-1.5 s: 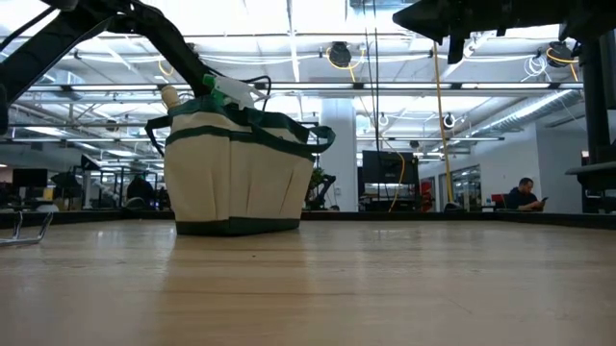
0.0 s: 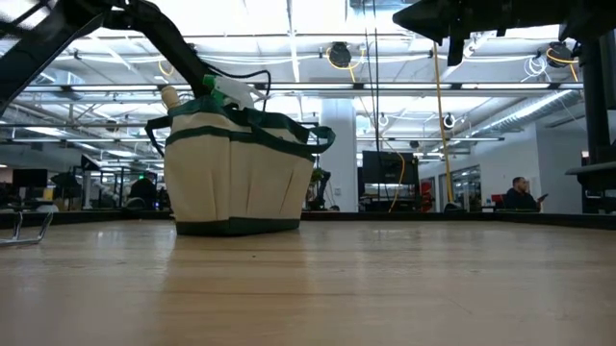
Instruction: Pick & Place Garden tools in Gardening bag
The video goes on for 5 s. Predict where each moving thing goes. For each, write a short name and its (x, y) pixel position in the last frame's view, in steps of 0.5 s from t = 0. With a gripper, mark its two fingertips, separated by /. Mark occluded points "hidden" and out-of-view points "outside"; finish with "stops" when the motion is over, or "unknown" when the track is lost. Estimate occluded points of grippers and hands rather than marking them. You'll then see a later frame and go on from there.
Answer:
wooden-handled trowel: hidden hidden hidden hidden (266, 39) (266, 4) hidden hidden (244, 25) (249, 55) (252, 73)
robot's left gripper: (233, 227)/(232, 229) (228, 190)/(227, 192) (232, 145)/(232, 146) (265, 68)/(266, 66) (284, 21)/(284, 16) outside outside outside outside (268, 32)/(268, 24) (277, 57)/(277, 51)

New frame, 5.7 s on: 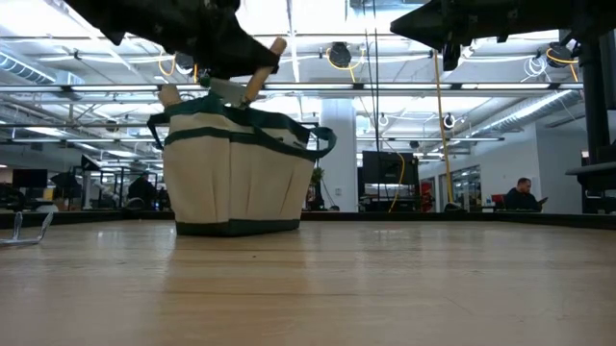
wooden-handled trowel: (253, 87) (269, 115) stops
wooden-handled hand rake: (12, 234) (12, 234) (12, 234) (12, 234) (12, 234) (12, 234) (12, 234) (12, 234) (7, 235) (6, 234) (10, 181)
robot's left gripper: (278, 65)/(278, 60) (278, 69)/(280, 60) (265, 23)/(266, 7) outside outside (37, 31)/outside outside outside outside outside (40, 187)/(9, 186)

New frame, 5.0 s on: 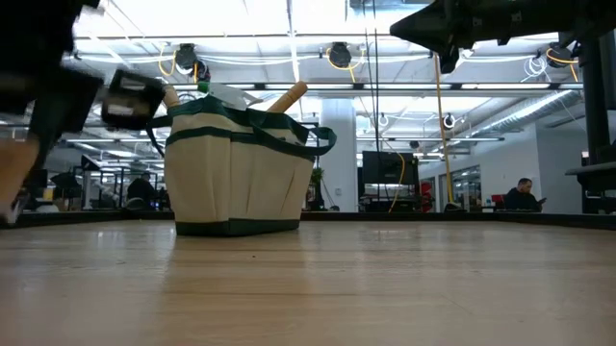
wooden-handled trowel: (269, 116) (269, 116) (269, 116) (269, 116) (269, 116) (269, 116) (262, 129) (258, 138) (263, 139) stops
wooden-handled hand rake: (10, 181) (87, 130) (164, 79) (242, 28) (258, 65) (244, 95) (244, 113) (246, 128) (253, 128) (258, 129) (258, 129)
robot's left gripper: (40, 187)/(9, 186) outside outside outside (281, 30)/(284, 26) (274, 65)/(277, 64) (264, 89)/(267, 88) (271, 110)/(274, 109) (273, 103)/(279, 100) (282, 37)/(287, 32) outside
robot's right gripper: (389, 30)/(389, 30) (389, 29)/(389, 29) (389, 29)/(389, 29) (389, 29)/(389, 29) (389, 29)/(389, 29) (389, 29)/(389, 29) (389, 29)/(389, 29) (389, 29)/(389, 29) (389, 29)/(389, 29) (389, 26)/(389, 26) (394, 3)/(394, 3)

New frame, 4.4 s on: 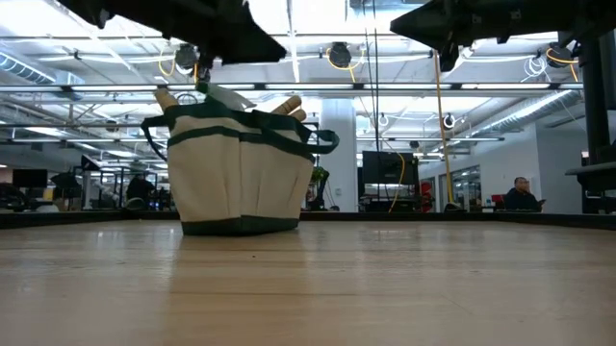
robot's left gripper: (280, 54)/(285, 50) outside outside (190, 4)/outside (184, 11)/(183, 2) (187, 21)/(187, 14) (188, 24)/(188, 17) stops
robot's right gripper: (389, 27)/(389, 27) (392, 10)/(392, 10) (411, 2)/(411, 2) outside outside outside outside outside outside outside outside

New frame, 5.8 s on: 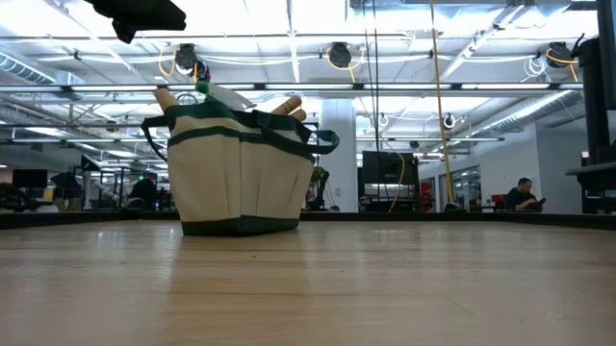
dark pruning shears: hidden hidden hidden hidden (487, 115) (388, 85) (331, 45) (325, 35) stops
robot's left gripper: (187, 26)/(186, 18) (187, 25)/(187, 17) (187, 14)/(185, 3) outside outside outside outside outside (305, 21)/outside (314, 39)/(329, 5) (318, 41)/(332, 6)
robot's right gripper: outside outside outside outside (531, 143)/(525, 142) (403, 117)/(400, 114) (341, 59)/(339, 55) (336, 47)/(334, 43) stops

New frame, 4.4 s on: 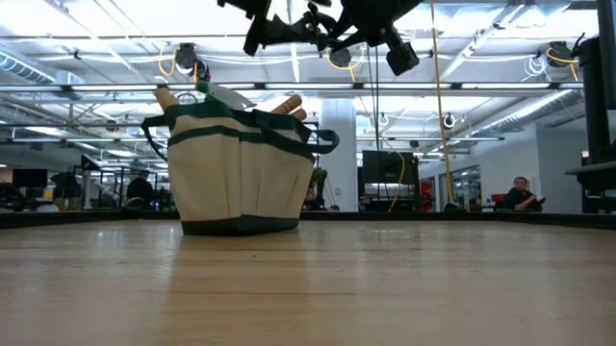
dark pruning shears: (325, 36) (325, 37) (325, 41) (317, 47) (307, 53) (297, 58) (286, 54) (275, 50) (268, 60) (261, 74) (255, 86)
robot's left gripper: (312, 36)/(328, 3) (318, 41)/(332, 7) (320, 50)/(335, 18) (327, 43)/(331, 35) (327, 43)/(330, 37) (325, 34)/(328, 28) (304, 5)/outside (304, 10)/(306, 4) (293, 30)/(294, 24) (287, 45)/(289, 40) (284, 64)/(286, 60)
robot's right gripper: (334, 47)/(332, 43) (333, 50)/(331, 46) (333, 49)/(331, 45) (334, 49)/(332, 45) (337, 51)/(333, 41) (352, 49)/(351, 41) (362, 57)/(363, 49) (385, 77)/(387, 73) (407, 80)/(406, 82) (419, 99)/(418, 102) (425, 111)/(424, 114)

